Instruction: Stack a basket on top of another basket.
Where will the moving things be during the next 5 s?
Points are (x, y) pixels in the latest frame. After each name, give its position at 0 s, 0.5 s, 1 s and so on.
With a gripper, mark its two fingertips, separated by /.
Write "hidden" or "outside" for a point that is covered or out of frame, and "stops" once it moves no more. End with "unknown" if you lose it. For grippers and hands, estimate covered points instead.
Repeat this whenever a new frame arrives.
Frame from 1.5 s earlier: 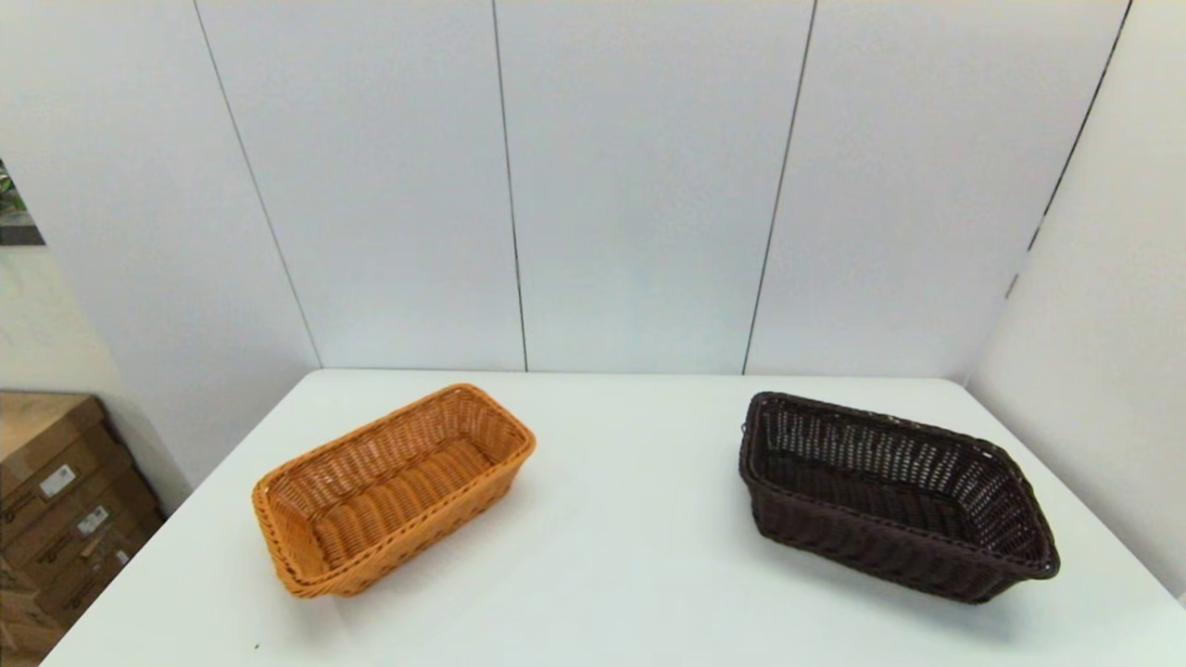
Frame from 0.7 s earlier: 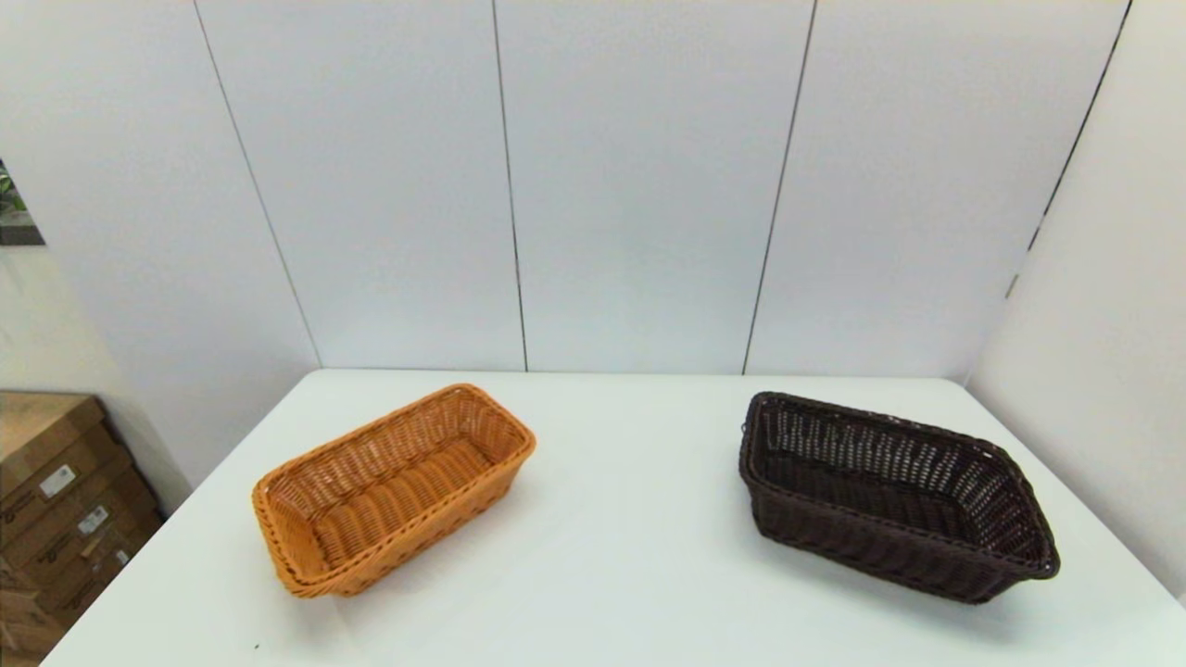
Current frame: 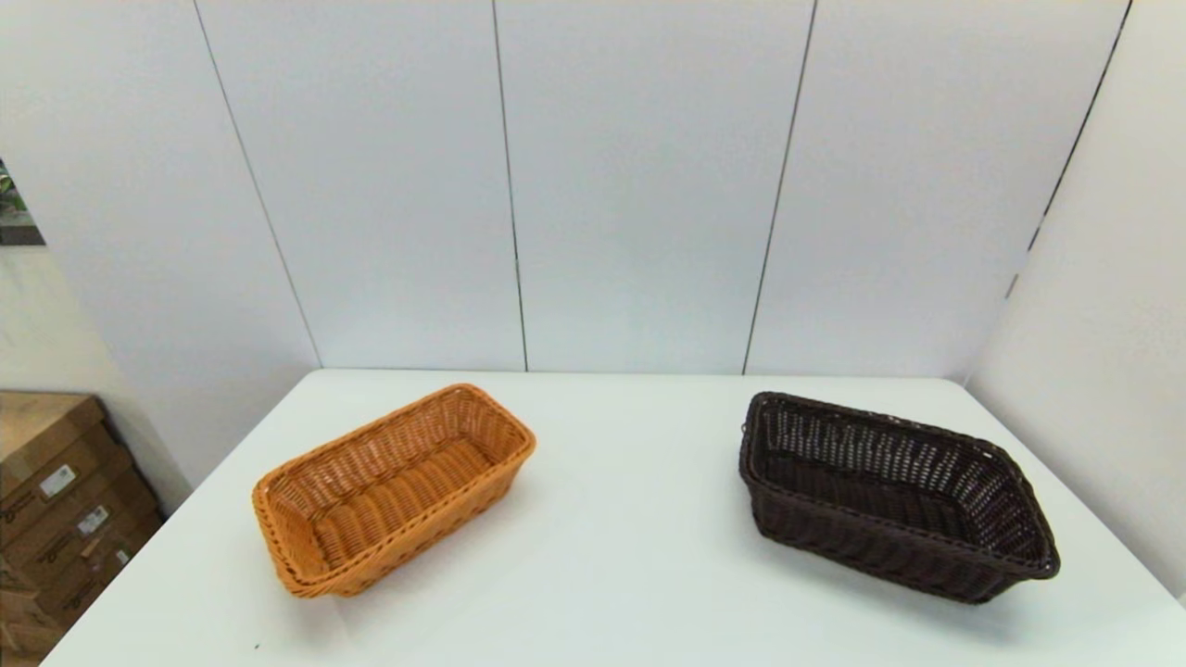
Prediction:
robot's left gripper: outside outside outside outside outside (64, 557)/(191, 553) (160, 550)/(270, 488) (196, 566)/(295, 504) (223, 580)/(315, 521) (238, 600)/(326, 541) (267, 582)/(306, 556)

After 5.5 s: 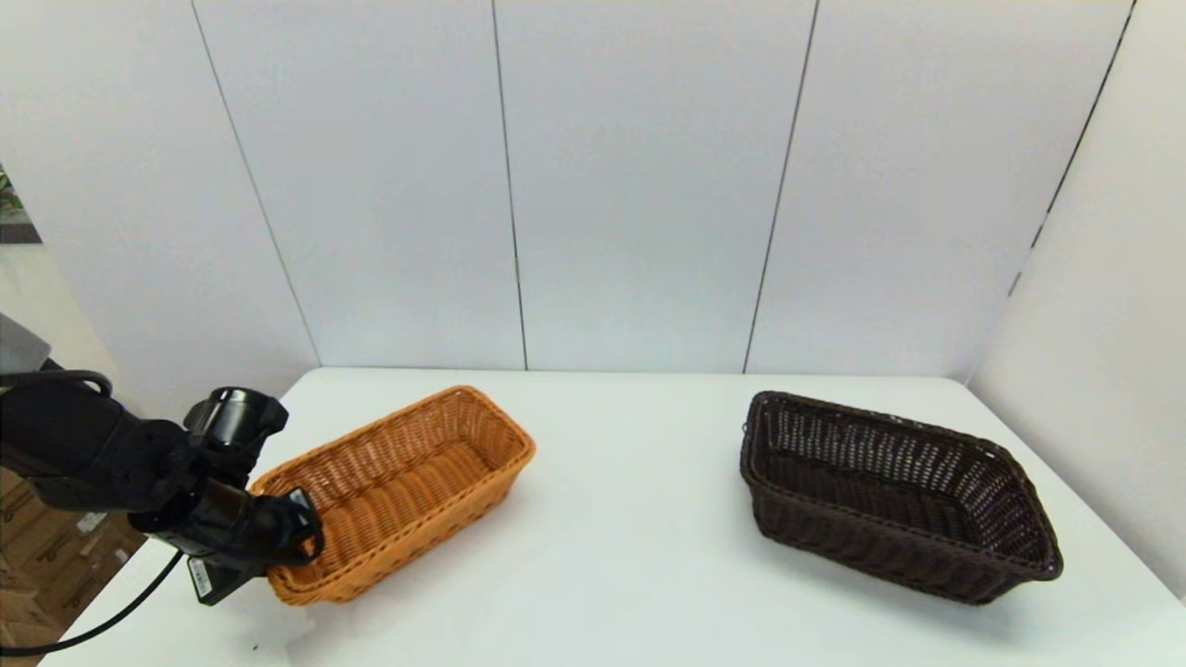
orange wicker basket: (393, 493) (405, 482) (439, 478) (462, 469) (493, 502) (547, 499) (556, 500) (563, 502) (574, 510) stops
robot's left gripper: (293, 565)/(305, 557) (299, 535)/(310, 528) (337, 513)/(347, 506) (359, 502)/(368, 496) (392, 506)/(401, 503) (446, 493)/(454, 491) (457, 501)/(466, 499) (459, 505)/(469, 502) (470, 511)/(480, 508) (470, 522)/(479, 518) (468, 523)/(477, 519)

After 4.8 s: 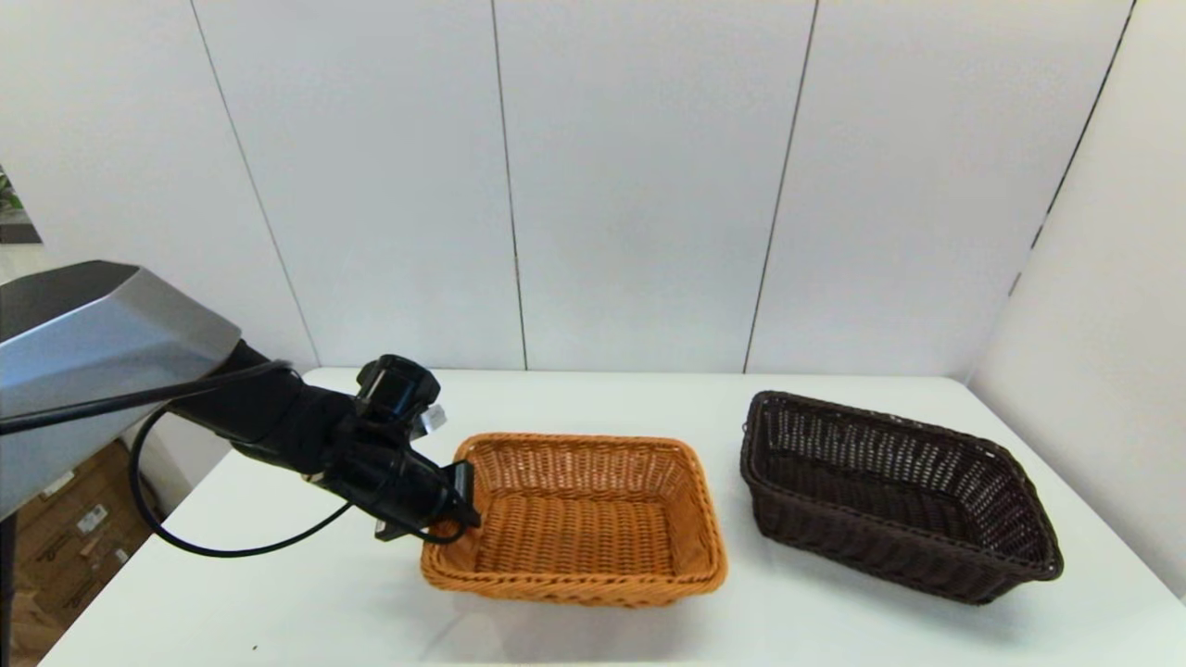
robot's left gripper: (468, 523)/(478, 519) (468, 523)/(477, 520) (467, 524)/(477, 521) (466, 525)/(476, 521) (452, 529)/(491, 515) (440, 512)/(497, 492) (402, 434)/(470, 412) (275, 513)/(359, 531) (175, 626)/(268, 665) (123, 637)/outside (47, 630)/outside

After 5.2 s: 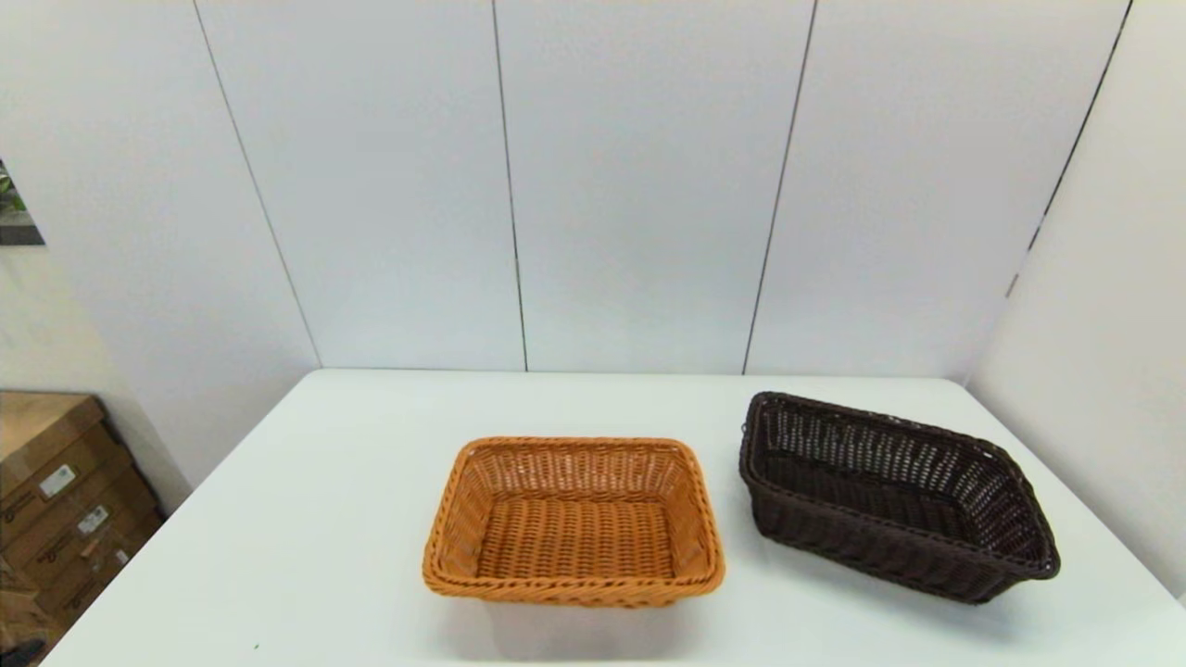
robot's left gripper: (38, 648)/outside outside outside outside stops

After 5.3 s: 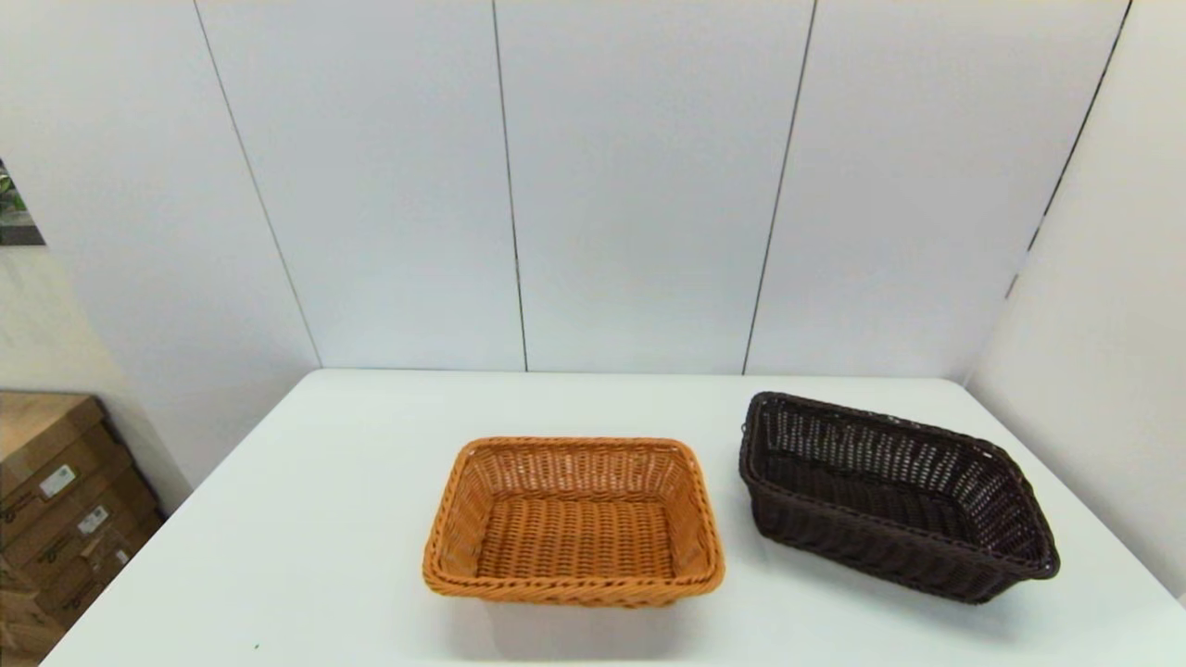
robot's right gripper: outside outside outside outside outside (1147, 521)/outside (1017, 491)/(1131, 493) (956, 476)/(1060, 482) (975, 459)/(1077, 474) (980, 480)/(1076, 497) (954, 496)/(1043, 512)

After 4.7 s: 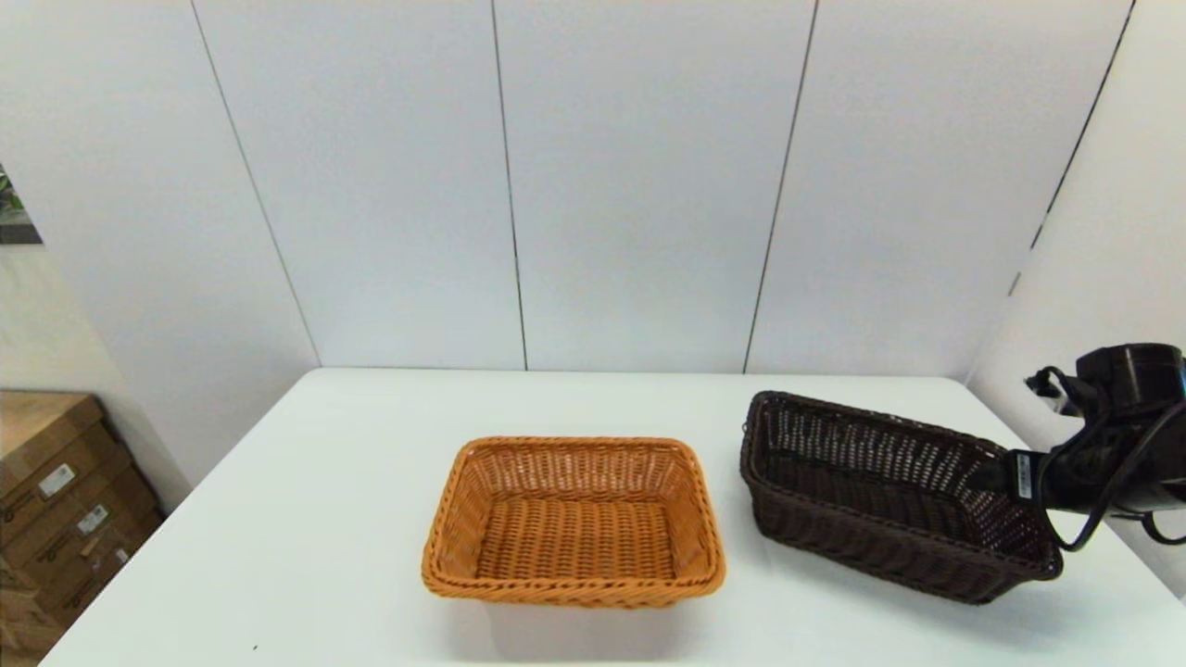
dark brown wicker basket: (895, 497) (895, 497) (898, 495) (915, 481) (933, 466) (942, 453) (949, 440) (943, 431) (879, 428) (792, 405) (711, 410)
robot's right gripper: (965, 483)/(1057, 499) (950, 505)/(1037, 519) (960, 506)/(1022, 515) (985, 498)/(1000, 500) (1020, 460)/(1033, 462) (1048, 422)/(1061, 424) (1043, 410)/(1055, 414) (1031, 407)/(1040, 415) (964, 400)/(973, 408) (873, 367)/(881, 375) (804, 375)/(813, 381)

